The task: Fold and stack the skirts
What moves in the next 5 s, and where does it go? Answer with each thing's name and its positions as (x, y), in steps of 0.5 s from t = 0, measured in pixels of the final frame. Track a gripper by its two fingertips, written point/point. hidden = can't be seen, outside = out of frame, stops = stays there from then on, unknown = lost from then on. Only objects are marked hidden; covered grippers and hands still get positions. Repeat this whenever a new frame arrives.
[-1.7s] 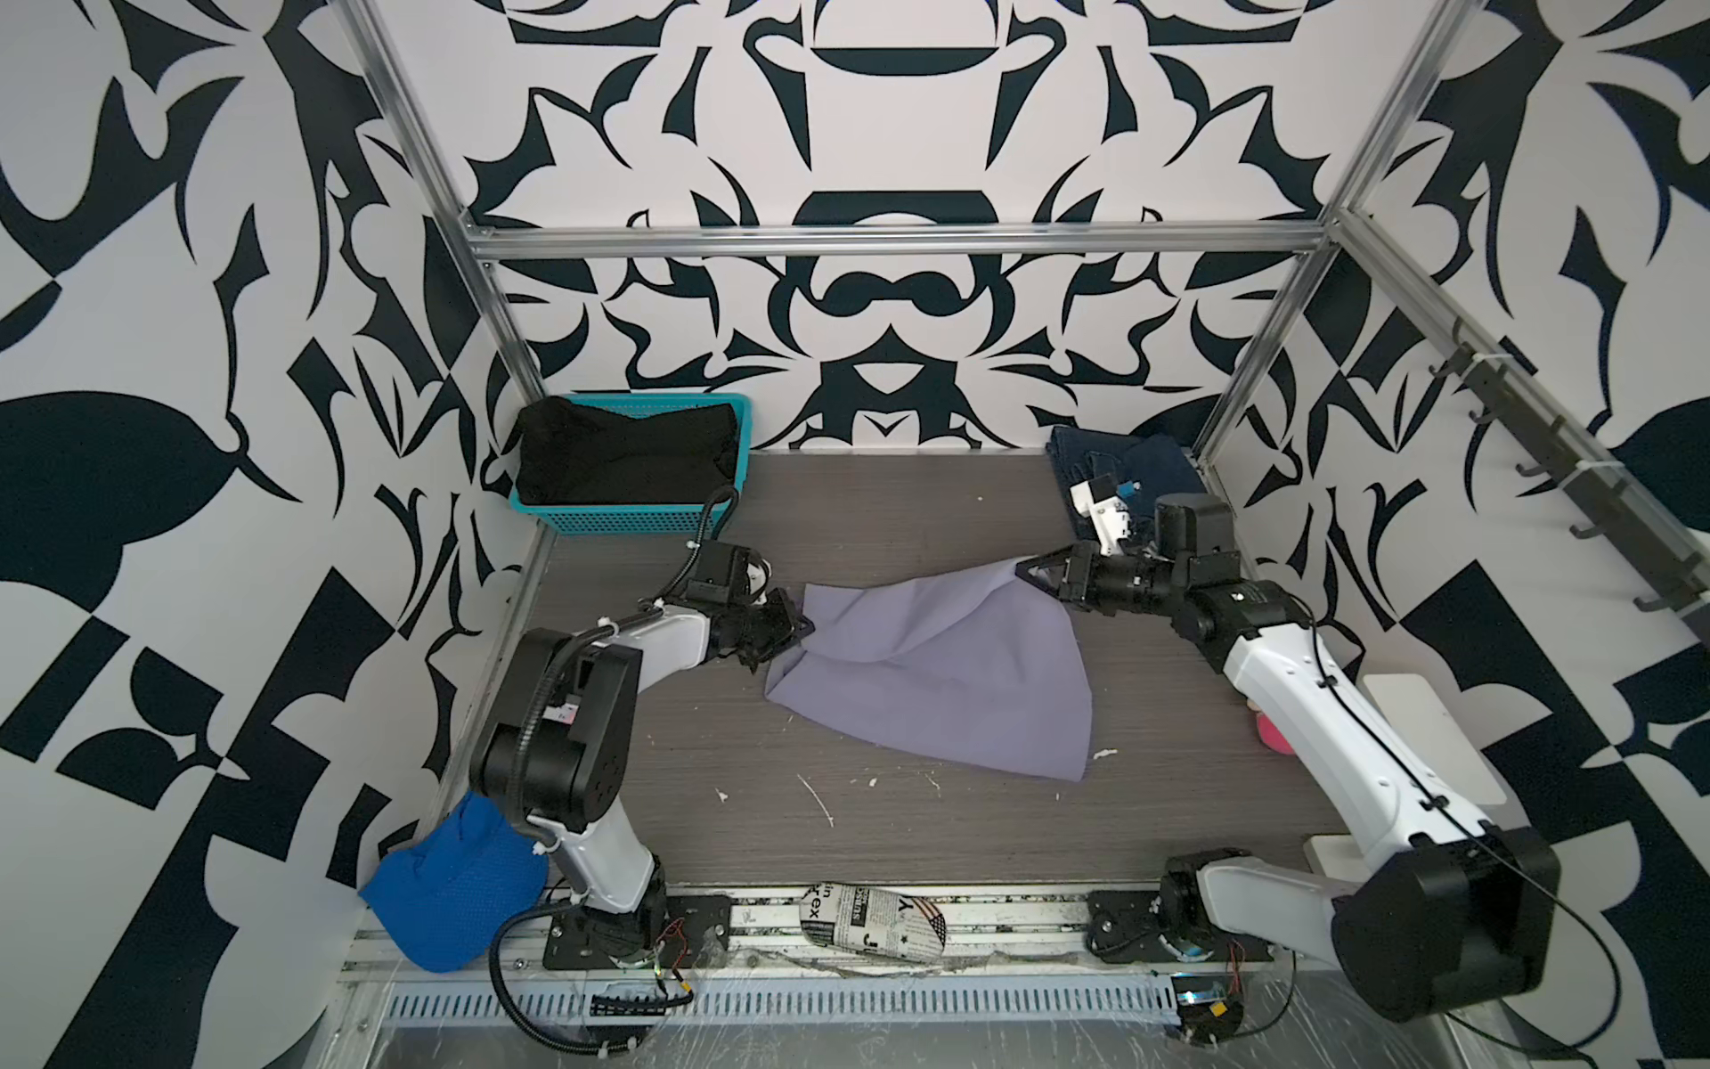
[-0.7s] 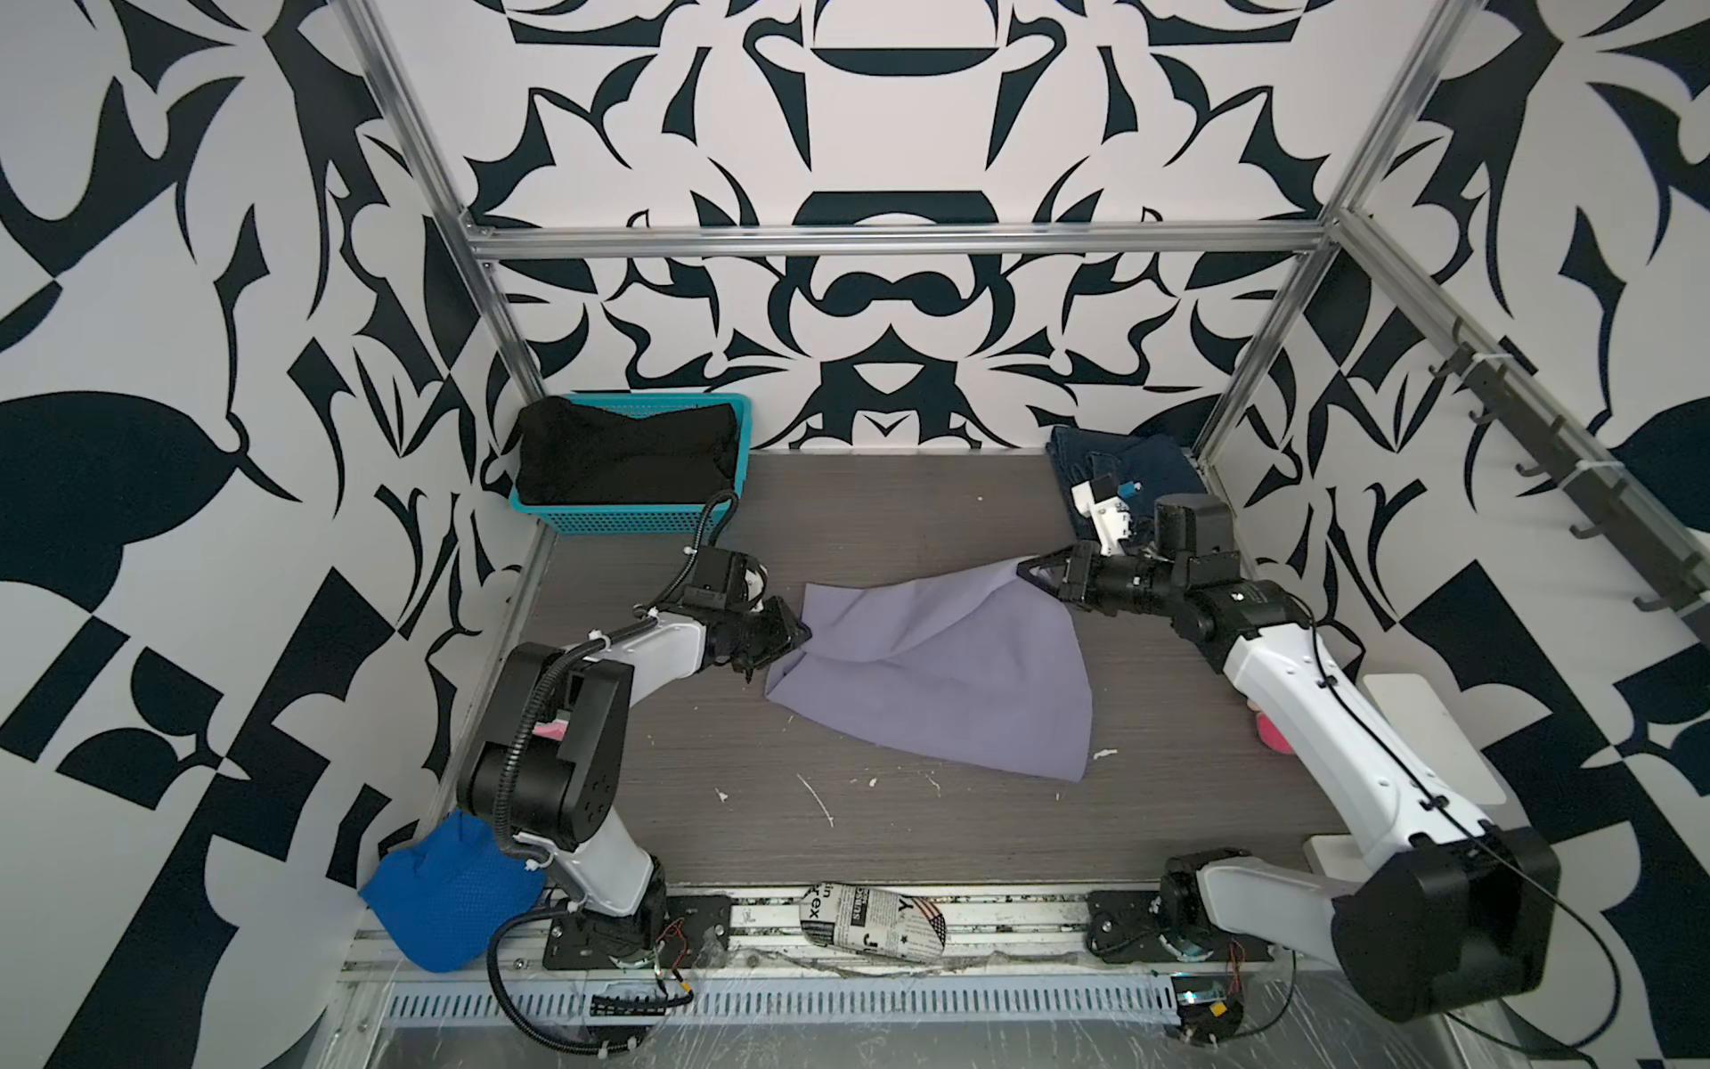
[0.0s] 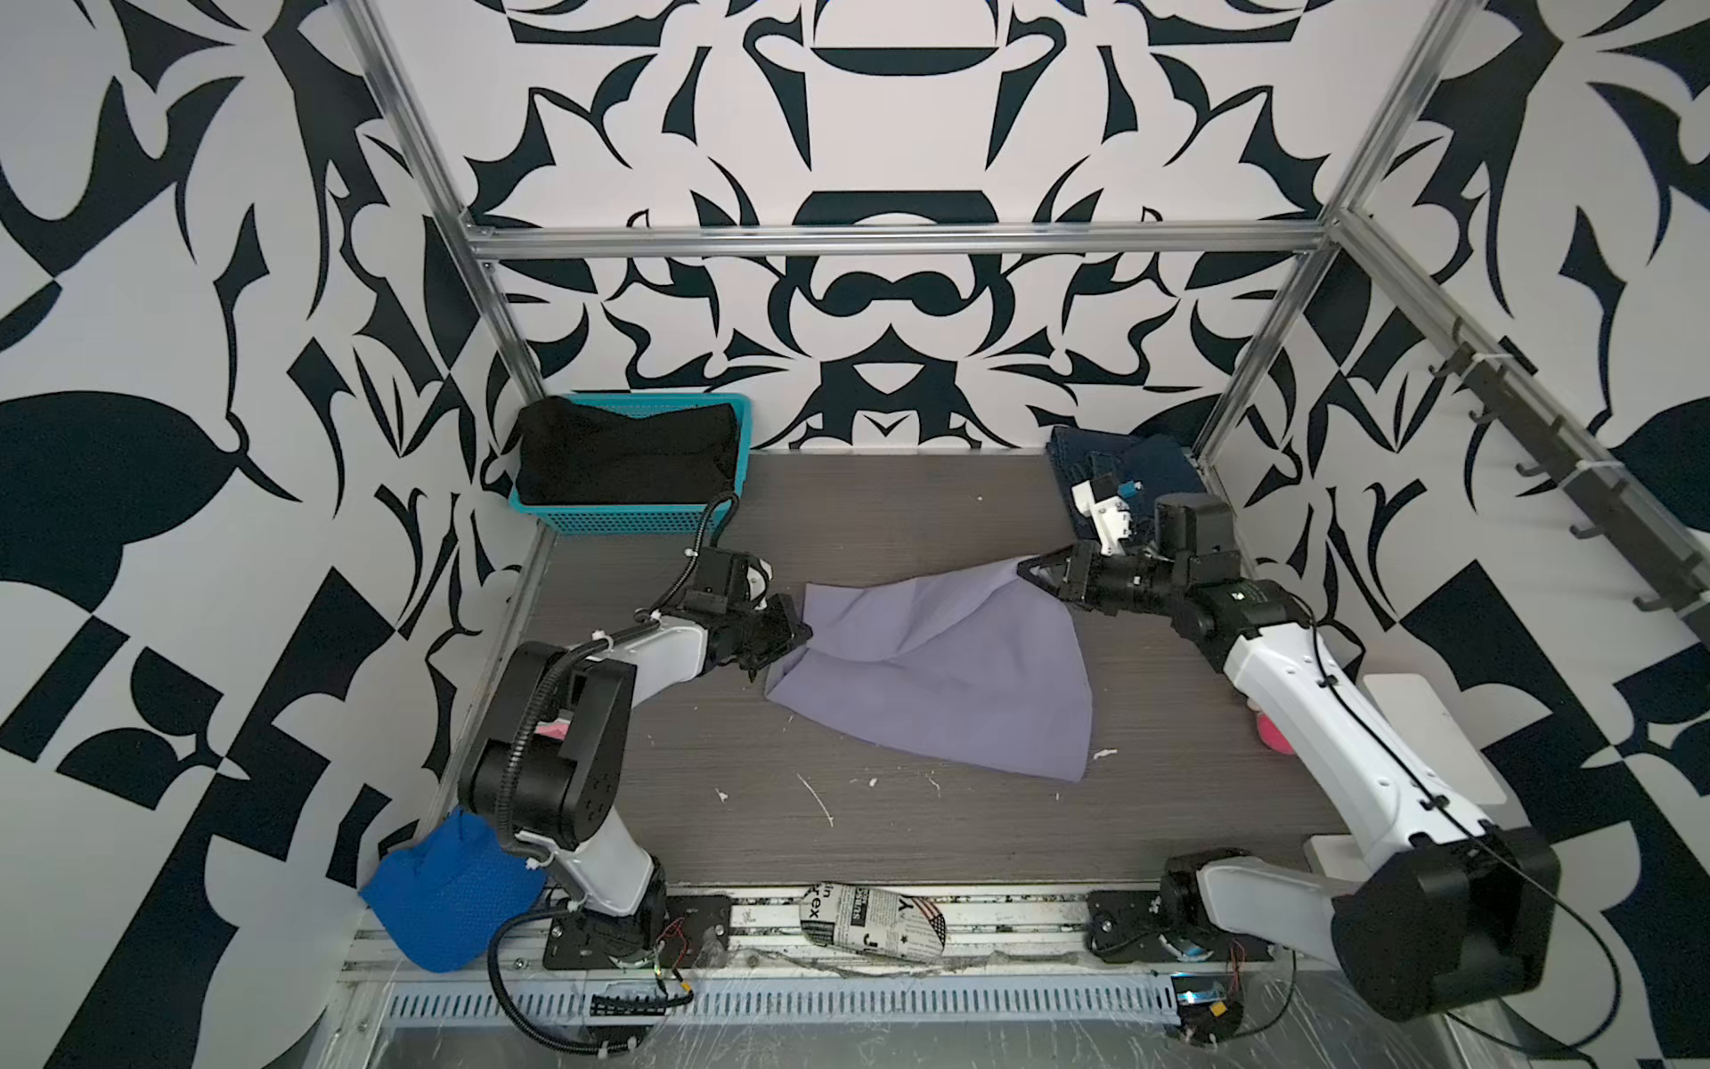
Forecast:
lavender skirt: (954, 671) (917, 616) (891, 512) (897, 467) (918, 580) (922, 623) stops
left gripper: (812, 628)/(810, 636) (754, 534)/(753, 543) (725, 411)/(725, 419) (752, 423)/(751, 431) (777, 590)/(770, 607) (779, 591)/(767, 621) (797, 624)/(792, 637) (809, 639)/(803, 651) (795, 696)/(783, 713) (806, 692)/(795, 711) (811, 685)/(804, 698)
right gripper: (1015, 564)/(1018, 572) (1042, 519)/(1045, 527) (1051, 434)/(1053, 442) (1038, 447)/(1041, 455) (1043, 597)/(1054, 614) (1045, 601)/(1068, 631) (1005, 615)/(1016, 626) (1022, 638)/(1035, 651) (1040, 687)/(1064, 711) (1039, 719)/(1068, 742) (1040, 724)/(1070, 749)

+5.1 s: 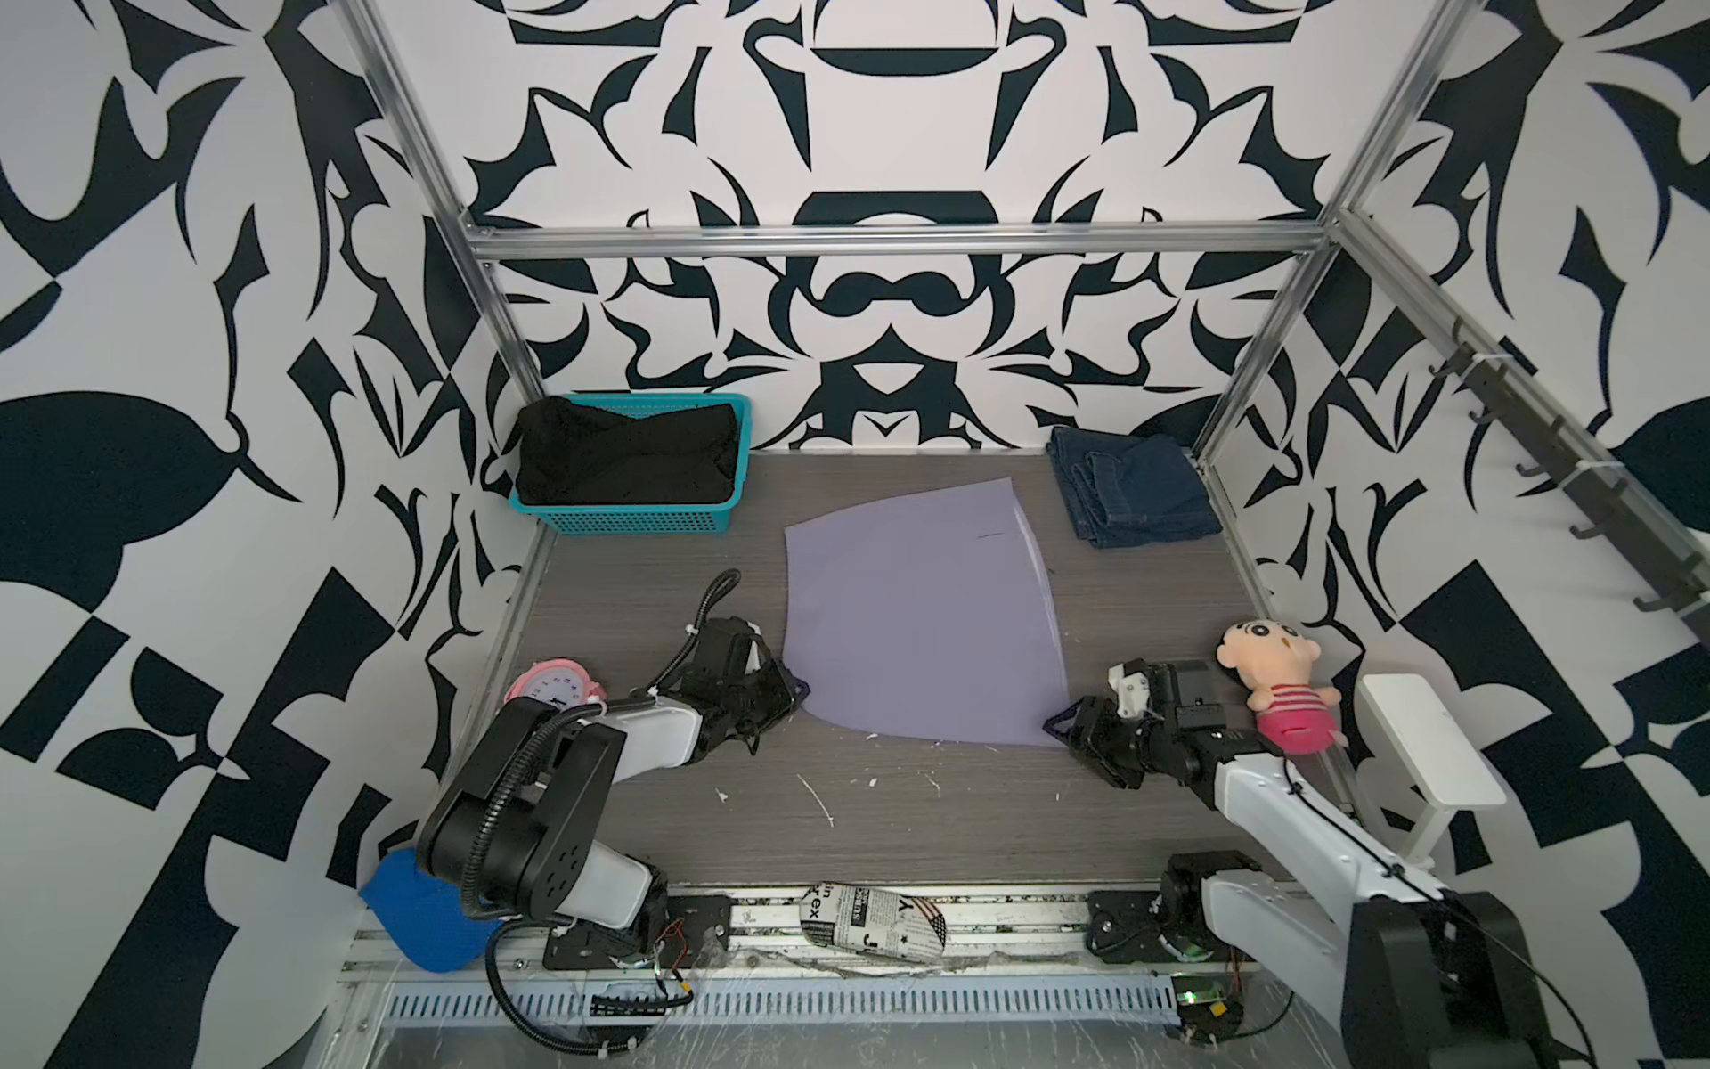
lavender skirt: (927, 620) (917, 623) (909, 625) stops
left gripper: (810, 687)/(804, 698) (799, 696)/(797, 708) (791, 701)/(788, 716) stops
right gripper: (1042, 722)/(1071, 748) (1043, 730)/(1067, 749) (1048, 732)/(1060, 743) (1053, 733)/(1066, 746) (1050, 741)/(1078, 766) (1042, 753)/(1065, 774) (1041, 739)/(1059, 758) (1039, 726)/(1053, 742) (1036, 712)/(1048, 727) (1040, 709)/(1050, 721) (1060, 713)/(1065, 724)

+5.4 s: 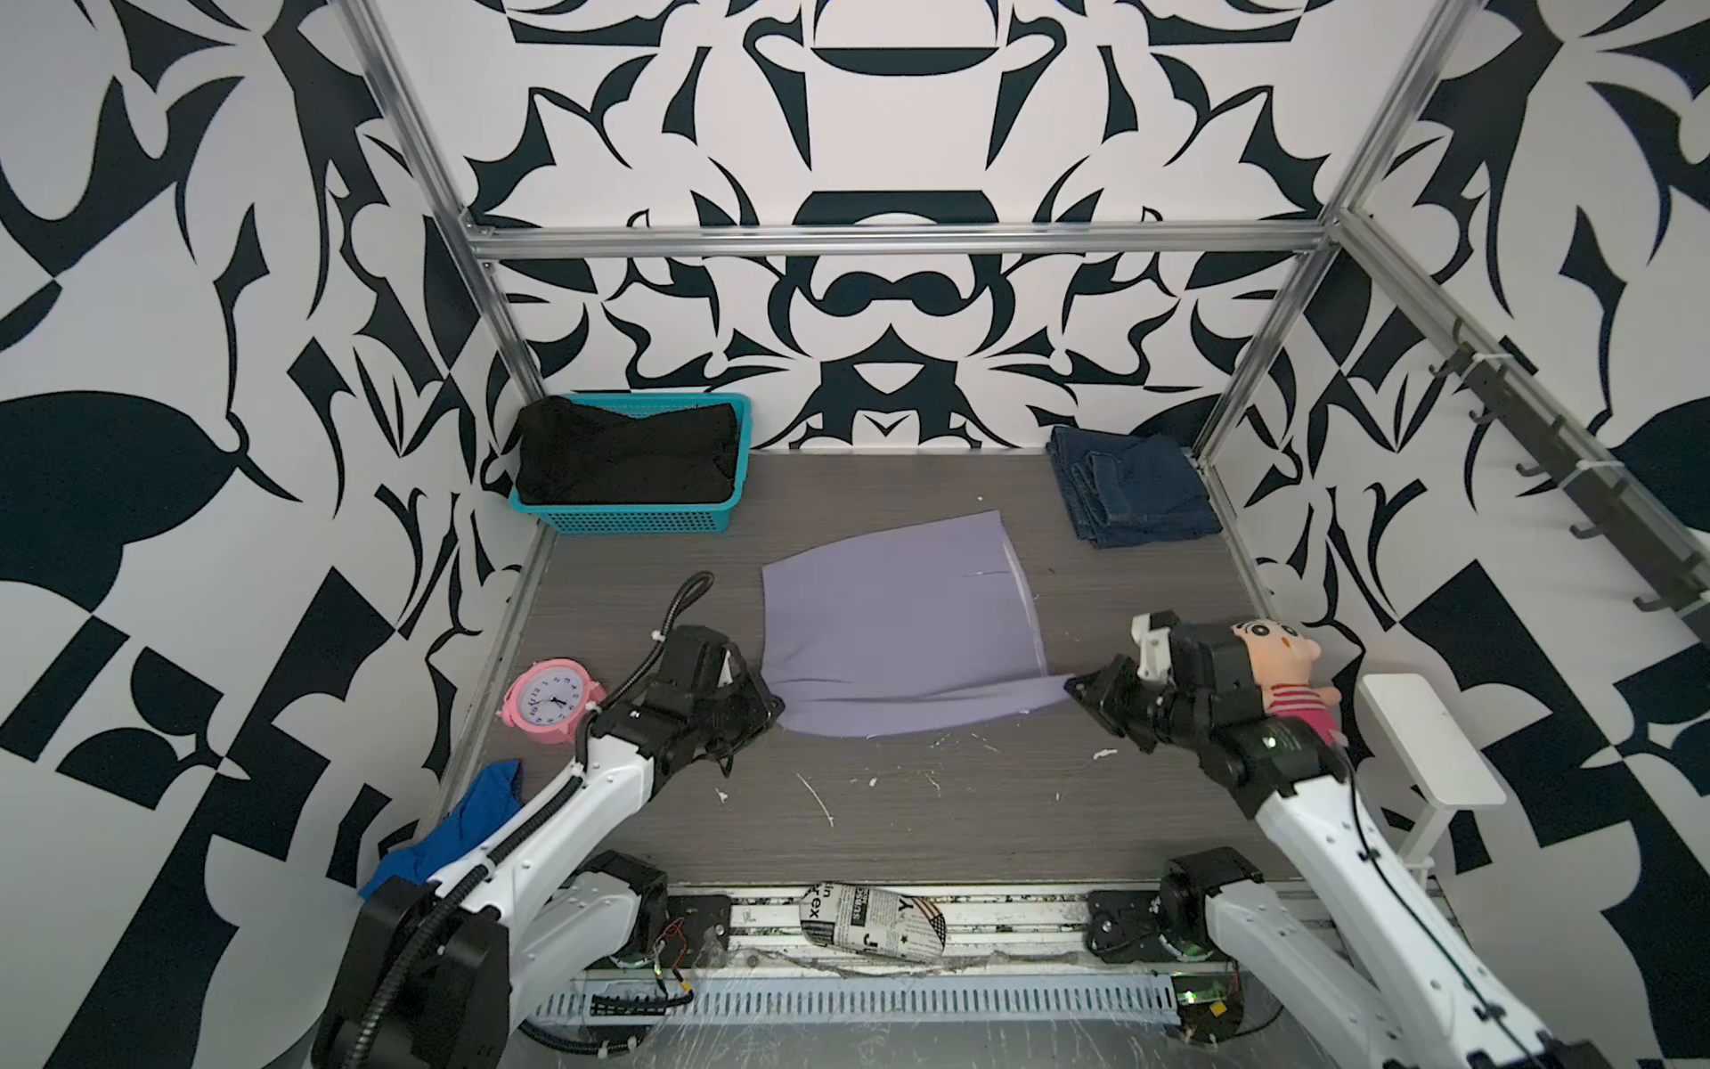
lavender skirt: (903, 628) (903, 593) (900, 587) stops
left gripper: (783, 703)/(780, 714) (769, 612)/(767, 620) (773, 587)/(768, 594) (776, 563)/(769, 569) (763, 523)/(748, 539) (765, 543)/(752, 560) (779, 554)/(770, 568) (778, 547)/(770, 561) stops
right gripper: (1063, 681)/(1069, 692) (1034, 548)/(1039, 556) (1019, 523)/(1028, 535) (1003, 499)/(1017, 515) (1003, 468)/(1024, 492) (986, 490)/(1008, 511) (967, 505)/(987, 521) (967, 512)/(984, 523) (972, 496)/(992, 512) (966, 502)/(985, 516) (967, 512)/(981, 523)

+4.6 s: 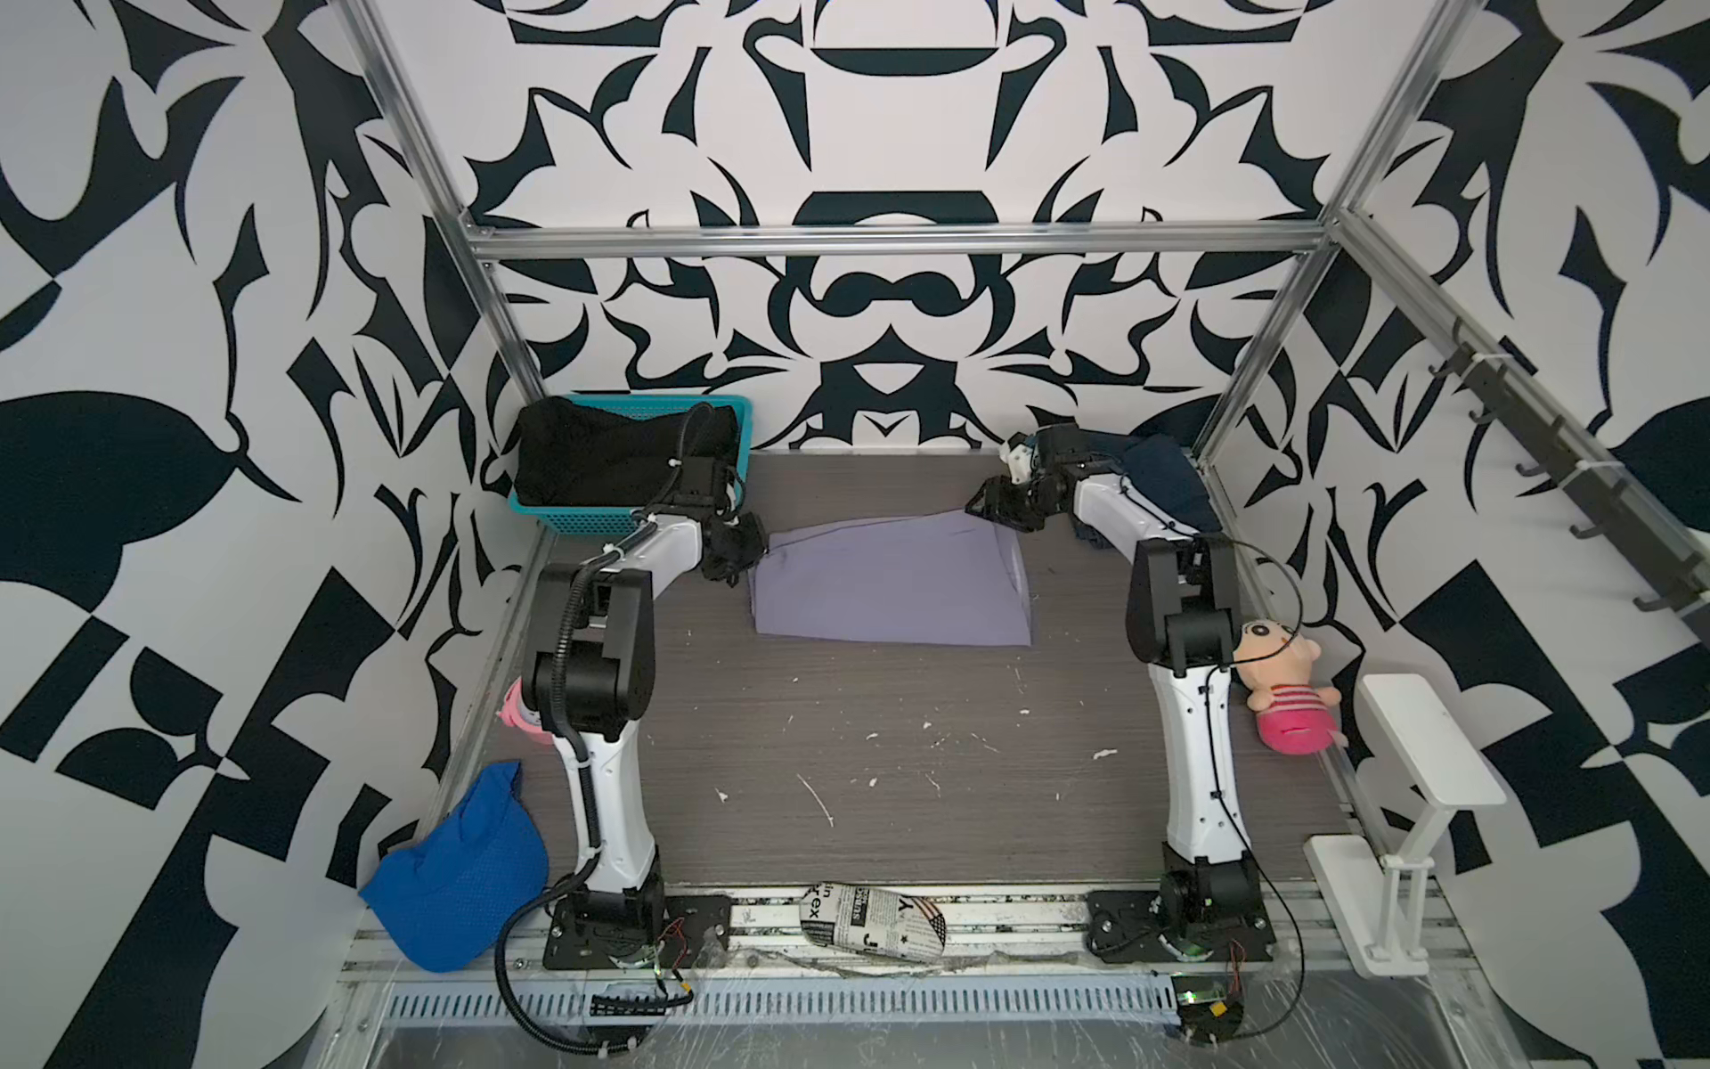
left gripper: (767, 545)/(761, 559) (764, 548)/(759, 559) (759, 540)/(753, 551) (769, 502)/(767, 513) (780, 512)/(770, 525) (784, 516)/(771, 532) (797, 541)/(787, 555) (790, 551)/(782, 565) (783, 567)/(775, 581) (777, 583)/(769, 598) (773, 588)/(765, 604)
right gripper: (965, 505)/(983, 518) (967, 513)/(981, 524) (989, 489)/(994, 500) (1013, 497)/(1021, 508) (1008, 494)/(1022, 509) (1004, 498)/(1022, 516) (971, 532)/(989, 548) (985, 536)/(1001, 549) (980, 543)/(997, 557) (974, 551)/(993, 564) (962, 549)/(978, 563)

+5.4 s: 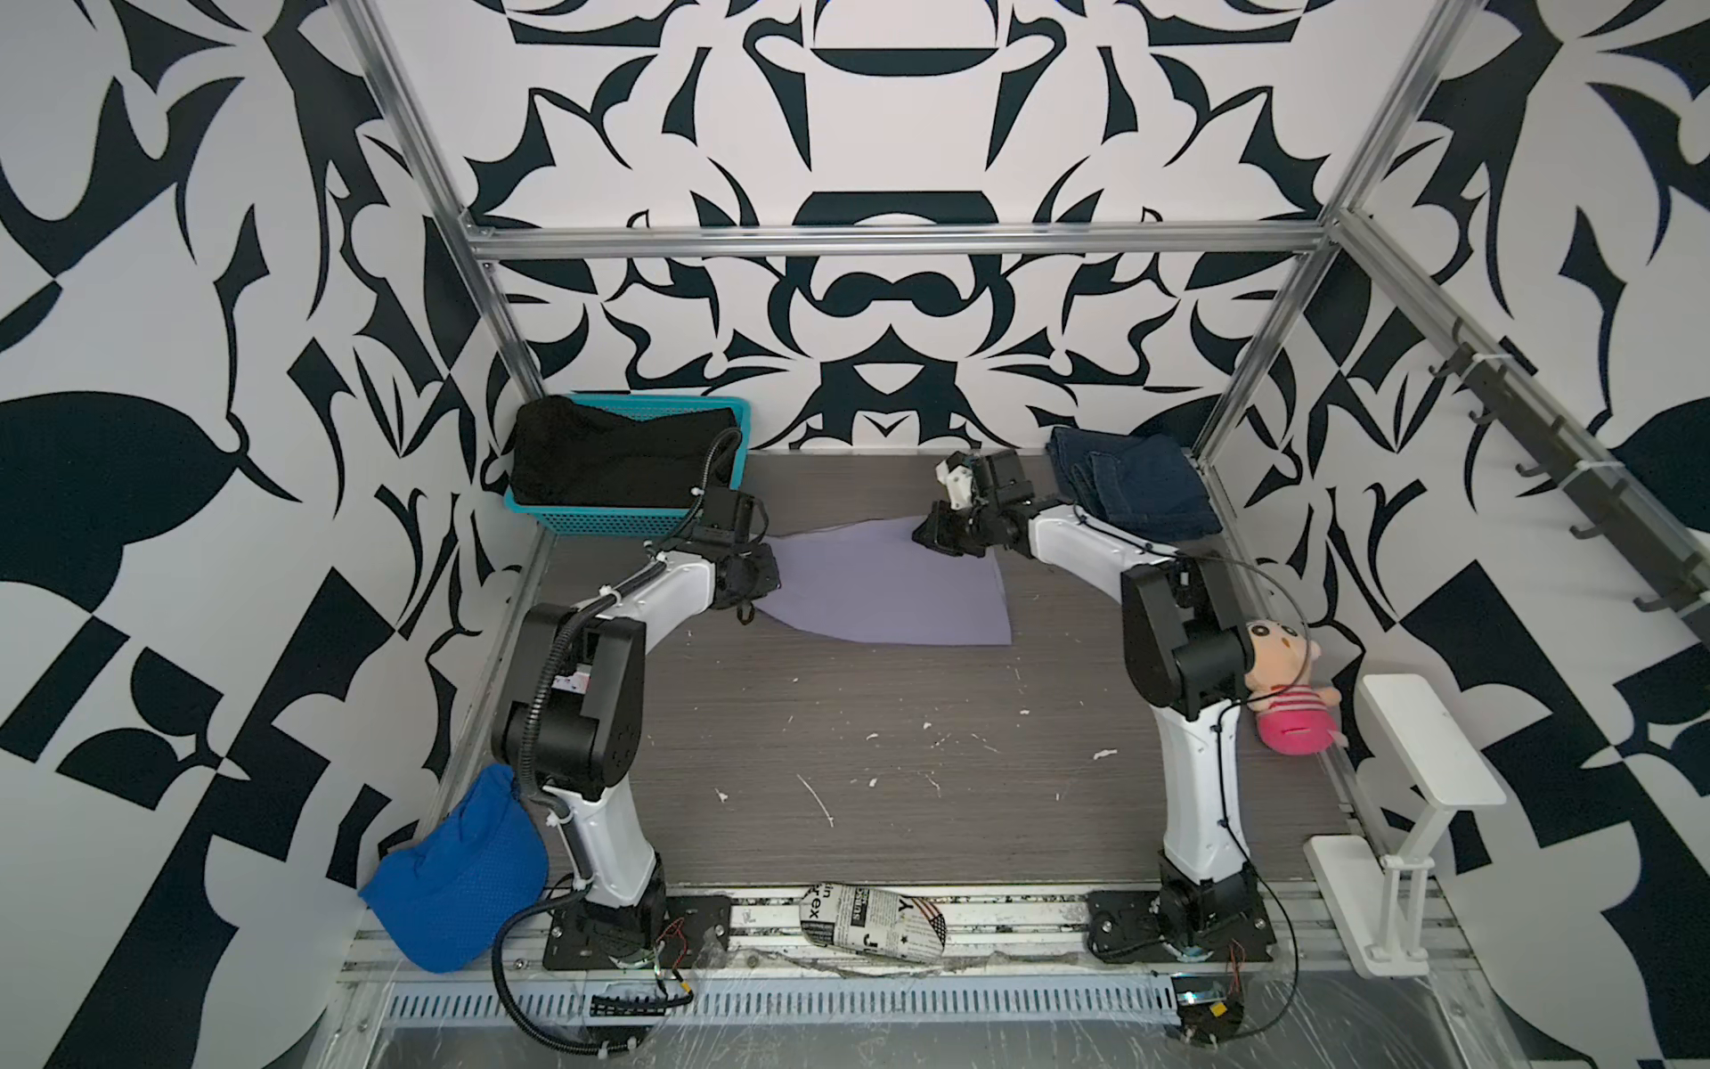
lavender skirt: (892, 580) (912, 580) (922, 578) (926, 577) (930, 577) (940, 577) stops
left gripper: (778, 580)/(769, 593) (827, 549)/(816, 560) (911, 557)/(901, 568) (950, 564)/(939, 575) (946, 559)/(936, 570) (962, 535)/(952, 546) (991, 537)/(981, 548) (1013, 561)/(1003, 573) (1028, 569)/(1012, 588) (1044, 567)/(1023, 593) (949, 558)/(936, 580)
right gripper: (911, 534)/(927, 548) (902, 557)/(918, 568) (922, 563)/(938, 574) (942, 564)/(958, 578) (973, 549)/(990, 565) (982, 554)/(1001, 570) (981, 564)/(1000, 580) (990, 566)/(1007, 582) (1011, 557)/(1028, 575) (1053, 542)/(1071, 564) (970, 534)/(991, 548)

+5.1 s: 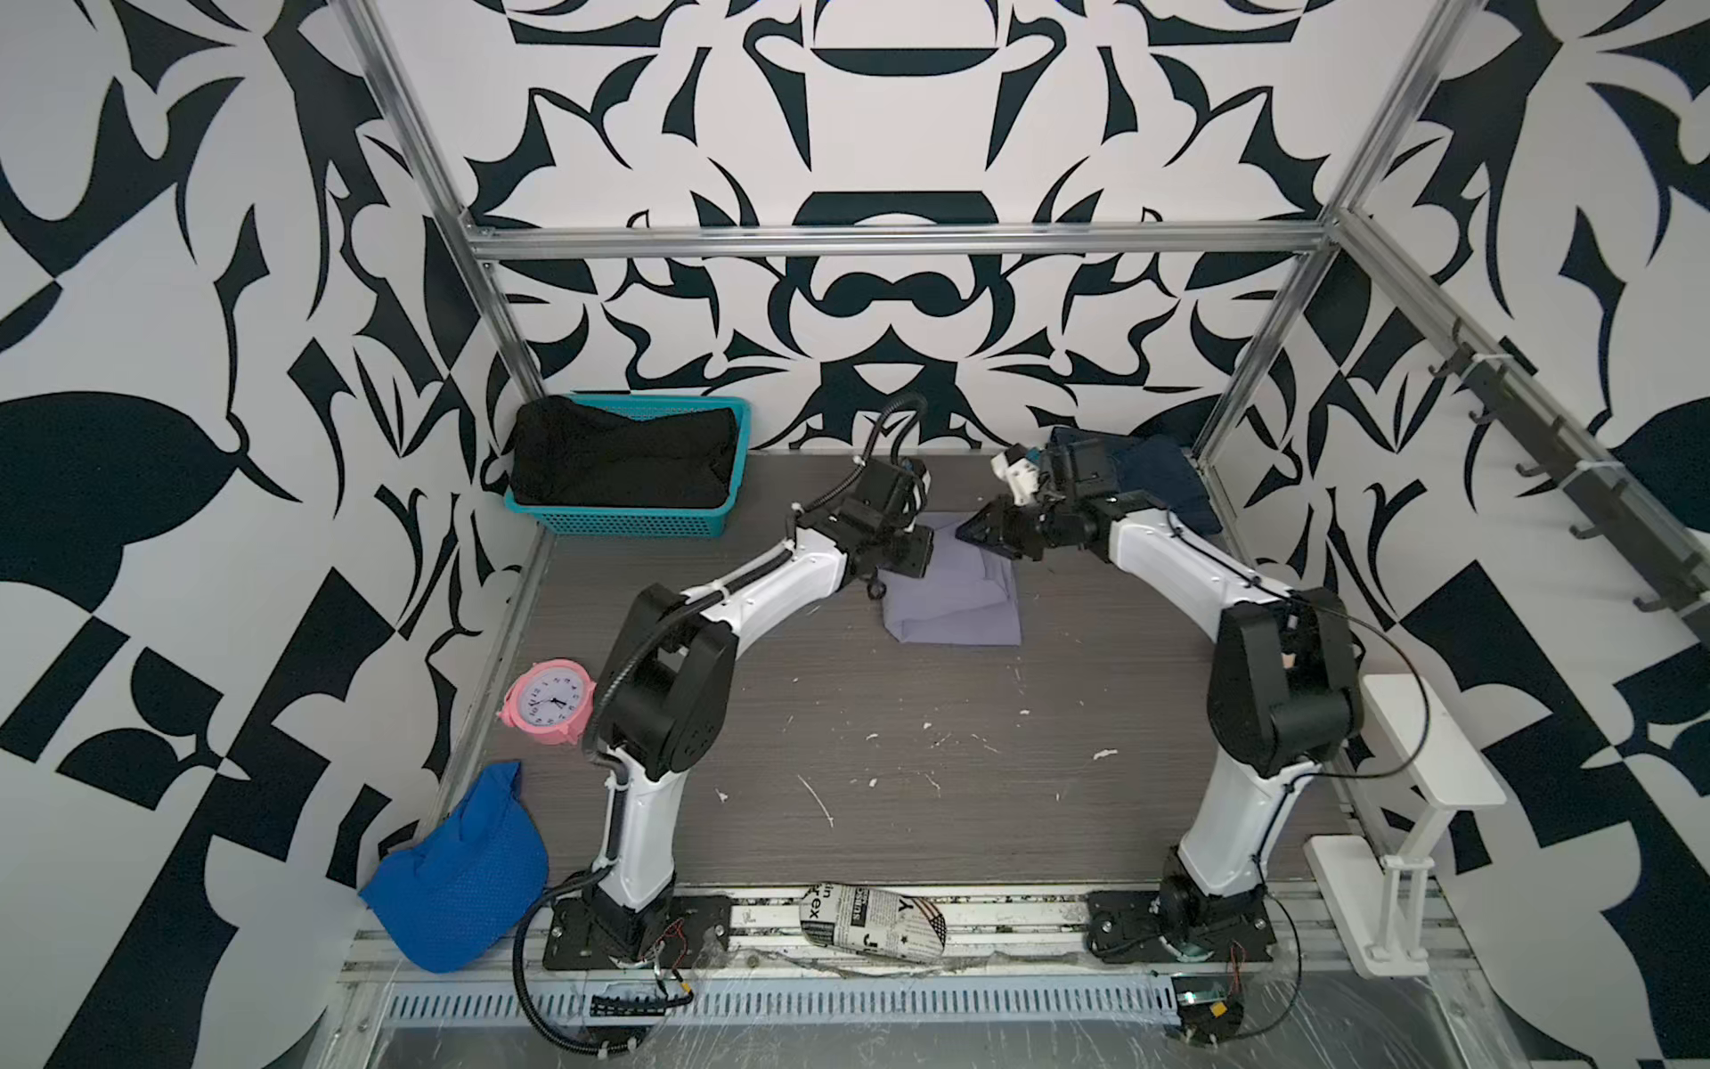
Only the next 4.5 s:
left gripper: (930, 556)/(919, 577) (912, 625)/(901, 646) (919, 566)/(900, 596) (926, 578)/(907, 603) (922, 596)/(906, 620) (919, 593)/(906, 617) (911, 597)/(899, 622) (904, 600)/(892, 626) (897, 605)/(886, 631) (895, 569)/(885, 597)
right gripper: (954, 532)/(975, 545) (983, 581)/(997, 594) (974, 546)/(996, 563) (955, 552)/(977, 568) (938, 575)/(970, 591) (954, 575)/(975, 588) (956, 579)/(977, 592) (958, 583)/(980, 597) (953, 605)/(977, 617) (949, 569)/(976, 582)

